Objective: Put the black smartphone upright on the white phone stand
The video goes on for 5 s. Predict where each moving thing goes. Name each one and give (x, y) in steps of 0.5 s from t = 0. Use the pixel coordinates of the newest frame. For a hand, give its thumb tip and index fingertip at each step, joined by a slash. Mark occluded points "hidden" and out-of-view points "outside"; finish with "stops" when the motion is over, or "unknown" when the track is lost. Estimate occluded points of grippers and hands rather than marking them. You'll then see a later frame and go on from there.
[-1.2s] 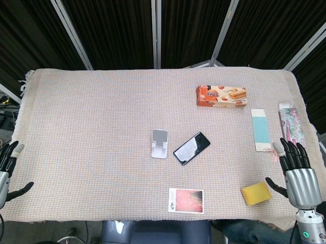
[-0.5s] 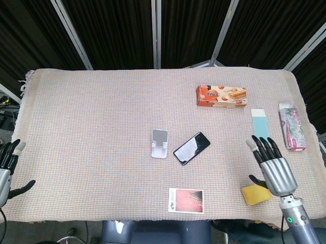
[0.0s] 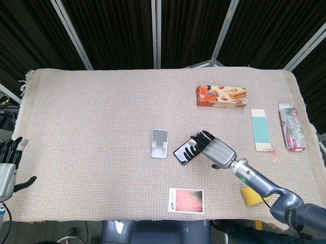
black smartphone: (192, 148) (192, 148) (193, 148) (196, 146) (190, 136) (173, 127) (161, 128) (161, 130) stops
left robot hand: (36, 177)/(27, 140) (34, 174)/(25, 138) (34, 174)/(26, 138) (35, 175)/(27, 138) (35, 175)/(25, 138) (32, 174)/(22, 137) stops
right robot hand: (212, 166)/(190, 143) (201, 163)/(179, 145) (198, 159)/(179, 145) (198, 155)/(183, 144) (195, 144)/(175, 141) (181, 132)/(158, 135) (171, 130)/(150, 131) (171, 131)/(150, 131) (171, 133)/(150, 133) stops

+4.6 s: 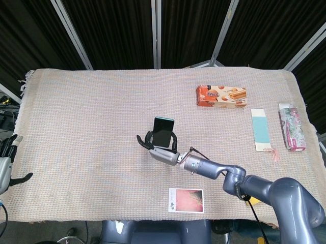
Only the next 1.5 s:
right robot hand: (172, 133)/(152, 134) (170, 134)/(149, 135) (172, 134)/(150, 135) (188, 131)/(161, 130)

